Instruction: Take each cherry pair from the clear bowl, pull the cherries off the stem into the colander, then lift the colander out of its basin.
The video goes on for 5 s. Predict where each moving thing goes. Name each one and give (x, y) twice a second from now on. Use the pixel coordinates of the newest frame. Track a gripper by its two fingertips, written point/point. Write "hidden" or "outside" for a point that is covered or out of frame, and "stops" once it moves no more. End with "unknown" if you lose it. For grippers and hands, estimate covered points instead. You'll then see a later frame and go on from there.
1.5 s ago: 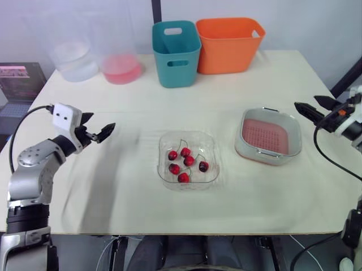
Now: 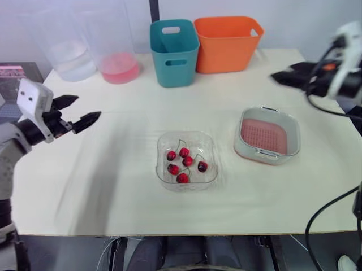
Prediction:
clear plastic bowl: (188, 160) (188, 160) (188, 160) (192, 161) (197, 162) (201, 163) stops
red cherry: (186, 152) (186, 152) (186, 152) (191, 148) (198, 143) (205, 135) (198, 117) (193, 112) (193, 107) (195, 101) (195, 100)
red cherry: (173, 155) (173, 155) (173, 155) (178, 154) (186, 151) (195, 146) (188, 129) (182, 123) (180, 118) (179, 112) (179, 111)
dark red cherry: (204, 167) (204, 167) (204, 167) (206, 166) (211, 164) (215, 163) stops
red cherry: (189, 161) (189, 161) (189, 161) (192, 160) (196, 159) (200, 159) stops
red cherry pair with stem: (180, 173) (180, 173) (180, 173) (184, 174) (191, 176) (197, 177) stops
green cherry stem: (182, 144) (182, 144) (182, 144) (187, 141) (194, 136) (202, 129) (196, 111) (190, 105) (190, 100) (190, 93) (191, 91)
green cherry stem: (200, 156) hidden hidden hidden hidden (210, 154) stops
left gripper: (79, 97)/(101, 112) (102, 116)/(120, 134) (125, 134)/(138, 156) (134, 137)/(146, 160) (134, 128)/(147, 150) (146, 109)/(159, 131) (180, 91)/(193, 113) (195, 91)/(200, 104) (196, 87)/(199, 95) (196, 82)/(198, 86) (196, 82)/(198, 85)
right gripper: (289, 66)/(270, 75) (247, 100)/(233, 109) (204, 133)/(196, 143) (192, 144)/(186, 153) (199, 139)/(195, 147) (207, 131)/(204, 139) (201, 113)/(196, 121) (196, 108)/(191, 116) (197, 103)/(188, 113) (199, 97)/(186, 111) (197, 95)/(184, 105)

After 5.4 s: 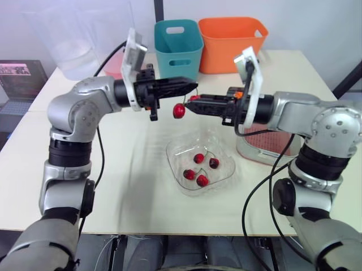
red cherry: (195, 101) (213, 119) (259, 100) (273, 124) (266, 128) hidden hidden hidden hidden (260, 127) (260, 127)
red cherry: (179, 111) (175, 108) (175, 111) (177, 117) (175, 112) (177, 106) (180, 105) (182, 108) (184, 121) (192, 132) (225, 136)
green cherry stem: (191, 91) (187, 89) (186, 93) (188, 102) (185, 94) (188, 85) (191, 83) (192, 87) (191, 86) (189, 87) (184, 95)
left gripper: (196, 82)/(199, 85) (192, 79)/(194, 82) (191, 84)/(193, 87) (193, 93)/(195, 96) (190, 86)/(192, 89) (192, 75)/(194, 78) (195, 72)/(197, 75) (196, 76)/(199, 80) (196, 73)/(198, 76) (194, 73)/(196, 75) (189, 82)/(191, 85)
right gripper: (197, 95)/(184, 104) (213, 113)/(203, 123) (261, 95)/(247, 102) (274, 120)/(262, 126) (262, 103)/(248, 114) (217, 106)/(206, 118) (184, 109)/(175, 118) (173, 103)/(163, 108) (177, 117)/(167, 122) (187, 127)/(177, 133) (225, 121)/(212, 131)

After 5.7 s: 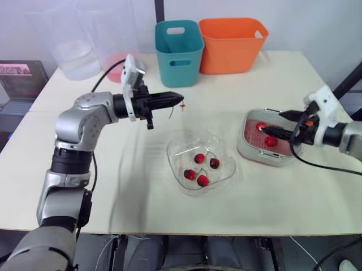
red cherry: (271, 141) hidden hidden (278, 138) (275, 136) hidden (277, 135) (280, 135) stops
dark red cherry: (215, 163) (215, 163) hidden (215, 163) (215, 163) (215, 163) (215, 163) (215, 163) (214, 165) (206, 162) (202, 159)
red cherry: (200, 159) (200, 159) hidden (200, 159) (200, 159) (200, 159) (200, 159) (200, 159) (200, 159) (192, 161) (185, 162)
green cherry stem: (177, 107) (133, 126) (128, 137) (132, 137) (130, 137) (130, 137) (130, 137) hidden hidden hidden hidden
left gripper: (182, 96)/(184, 98) (134, 117)/(136, 119) (124, 123)/(135, 127) (123, 107)/(134, 117) (122, 105)/(137, 120) (152, 145)/(160, 171) (163, 158)/(170, 187) (164, 154)/(172, 182) (164, 150)/(173, 179) (164, 148)/(173, 176) (162, 147)/(171, 174)
right gripper: (278, 114)/(261, 129) (180, 123)/(171, 148) (182, 130)/(172, 154) (282, 80)/(263, 89) (296, 102)/(276, 111) (229, 140)/(220, 161) (211, 154)/(206, 173) (199, 154)/(196, 172) (197, 155)/(194, 166) stops

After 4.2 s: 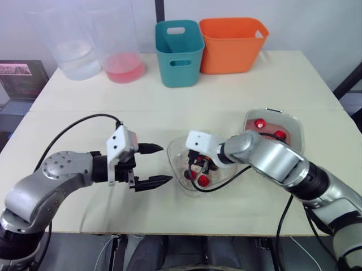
dark red cherry: (213, 165) (201, 160) (202, 159) (202, 158) (203, 142) (202, 107) (199, 88) (198, 86) (195, 89) (195, 93) (196, 94)
red cherry: (200, 159) (186, 163) (185, 161) (183, 159) (183, 145) (181, 112) (177, 93) (177, 91) (175, 92) (174, 95) (175, 97)
green cherry stem: hidden hidden hidden hidden (192, 133) (190, 96) (187, 75) (188, 73) (187, 74) (187, 78) (190, 81)
left gripper: (164, 148)/(173, 177) (163, 147)/(173, 175) (161, 146)/(170, 174) (159, 146)/(167, 173) (157, 120)/(166, 145) (168, 75)/(178, 95) (189, 66)/(196, 76) (193, 67)/(196, 70) (192, 67)/(195, 70) (192, 70)/(195, 74) (194, 72)/(197, 75)
right gripper: (197, 156)/(194, 164) (197, 155)/(192, 165) (199, 154)/(194, 163) (200, 154)/(196, 161) (203, 137)/(199, 146) (202, 100)/(199, 112) (199, 81)/(195, 93) (201, 77)/(194, 95) (202, 77)/(191, 98) (201, 83)/(188, 95) (197, 87)/(187, 95)

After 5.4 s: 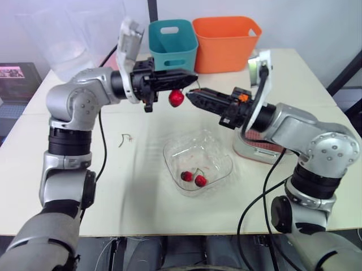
dark red cherry: (197, 95) (199, 119) (237, 121) (264, 139) hidden hidden hidden hidden hidden (262, 145) (262, 145)
red cherry: (176, 98) (177, 88) (173, 99) (174, 107) (180, 104) (187, 102) (188, 103) (188, 103) (189, 125) (248, 122) (269, 123)
green cherry stem: (192, 82) (192, 74) (188, 86) (187, 96) (194, 93) (201, 90) (201, 91) (202, 92) (201, 88) (192, 95) (189, 103)
left gripper: (196, 73)/(199, 77) (196, 62)/(199, 64) (191, 77)/(194, 80) (191, 88)/(193, 91) (198, 83)/(201, 86) (205, 78)/(208, 81) (206, 80)/(209, 83) (206, 81)/(209, 85) (207, 75)/(210, 78) (199, 83)/(201, 86) (195, 92)/(198, 95)
right gripper: (193, 90)/(186, 94) (194, 115)/(188, 120) (240, 109)/(228, 117) (279, 116)/(259, 129) (235, 108)/(216, 118) (191, 100)/(174, 107) (187, 97)/(170, 104) (187, 100)/(175, 105) (186, 122)/(176, 128) (246, 119)/(235, 125) (270, 120)/(257, 127)

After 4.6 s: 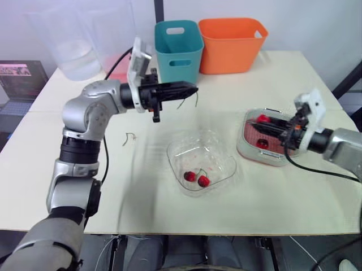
red cherry: (263, 120) (270, 124) (262, 132) hidden hidden hidden hidden (262, 128) hidden hidden hidden
red cherry pair with stem: (197, 178) (197, 178) (197, 178) (197, 178) (197, 178) (194, 178) (193, 178) (194, 178) (188, 166) (183, 161) (182, 161)
green cherry stem: (190, 98) (188, 104) (169, 95) (115, 153) (114, 158) (111, 161) hidden hidden hidden hidden hidden
left gripper: (196, 86)/(199, 89) (195, 93)/(197, 96) (173, 84)/(175, 86) (118, 144)/(120, 145) (99, 132)/(107, 138) (127, 141)/(132, 159) (150, 157)/(151, 180) (150, 158)/(150, 181) (150, 153)/(151, 177) (150, 151)/(152, 174) (149, 148)/(151, 171)
right gripper: (262, 117)/(249, 123) (271, 120)/(259, 128) (258, 104)/(244, 115) (176, 135)/(169, 156) (199, 128)/(192, 147) (204, 134)/(202, 155) (192, 151)/(195, 172) (184, 164)/(187, 183) (179, 157)/(181, 166) (177, 148)/(181, 163) (187, 145)/(187, 163)

